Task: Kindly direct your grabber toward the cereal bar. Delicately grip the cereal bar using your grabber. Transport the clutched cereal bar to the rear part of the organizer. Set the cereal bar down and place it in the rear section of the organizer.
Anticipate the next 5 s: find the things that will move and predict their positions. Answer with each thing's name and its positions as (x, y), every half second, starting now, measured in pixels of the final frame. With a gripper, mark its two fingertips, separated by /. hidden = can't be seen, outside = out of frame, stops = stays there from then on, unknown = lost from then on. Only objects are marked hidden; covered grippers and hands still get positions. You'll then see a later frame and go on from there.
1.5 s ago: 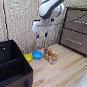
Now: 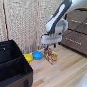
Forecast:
yellow granola bar box: (51, 56) (51, 56) (52, 56) (52, 56) (53, 55) (55, 49) (54, 40) (54, 32) (54, 26) (50, 25) (44, 25)
gripper: (55, 47)/(49, 48) (56, 53)/(49, 54) (56, 53)/(49, 54) (56, 50)/(50, 51) (55, 49)/(52, 50) (56, 42)/(54, 42) (55, 33)/(52, 34) (55, 25)/(52, 25) (56, 18)/(53, 18) (53, 18)/(50, 18) (47, 17)/(44, 17)

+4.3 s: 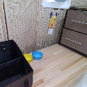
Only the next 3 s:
yellow granola bar box: (52, 25) (46, 24) (40, 25) (32, 27) (24, 30) (15, 36) (6, 42)
gripper: (55, 18)/(52, 17) (49, 17)/(46, 17) (43, 17)/(40, 17) (35, 19)/(32, 18) (27, 21)/(24, 20) (17, 26)/(14, 25) (6, 33)/(4, 32)

